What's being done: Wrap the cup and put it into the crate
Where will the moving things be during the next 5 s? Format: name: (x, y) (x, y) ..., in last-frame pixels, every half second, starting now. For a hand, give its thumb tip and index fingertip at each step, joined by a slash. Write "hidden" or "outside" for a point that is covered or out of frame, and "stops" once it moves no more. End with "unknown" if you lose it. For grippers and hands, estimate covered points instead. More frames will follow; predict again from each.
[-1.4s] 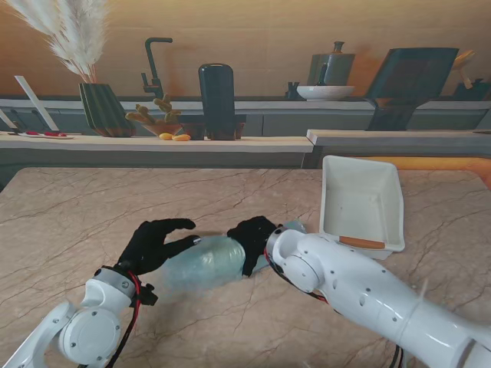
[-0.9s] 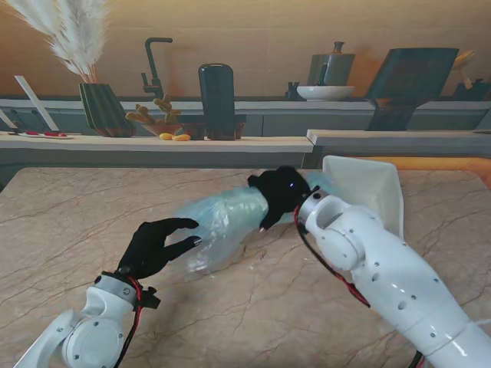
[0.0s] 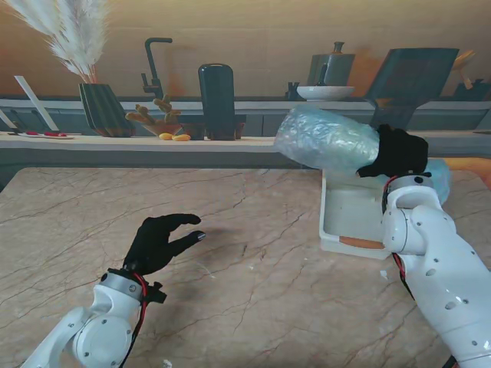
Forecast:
cup wrapped in blue plastic: (357, 149) (356, 165) (355, 180) (355, 193) (358, 199) (360, 201) stops
white plastic crate: (361, 205) (362, 206) (363, 207) (364, 208) (368, 212) (371, 214) (373, 215) stops
left: (204, 235)/(200, 221) (205, 235)/(201, 221) (206, 235)/(202, 222) (206, 235)/(202, 222) (206, 235)/(202, 222) (206, 235)/(203, 223) (207, 235)/(204, 223) (207, 234)/(203, 223) (206, 235)/(202, 218) (207, 241)/(204, 208) (198, 263)/(199, 219)
right: (357, 174)/(378, 130) (352, 187)/(374, 150) (346, 200)/(369, 170) (341, 212)/(366, 188) (340, 217)/(364, 199) (343, 209)/(368, 189) (345, 202)/(373, 178) (340, 191)/(367, 161) (312, 196)/(327, 157) (271, 239)/(262, 195) (265, 275)/(251, 222)

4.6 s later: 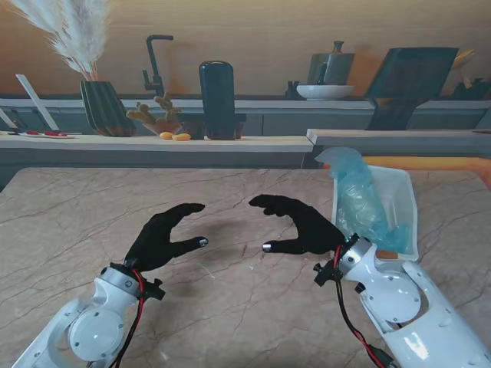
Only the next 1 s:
left: (207, 241)/(204, 206) (196, 268)/(198, 222) (195, 271)/(197, 225)
right: (263, 247)/(250, 202) (265, 281)/(251, 226) (263, 283)/(249, 225)

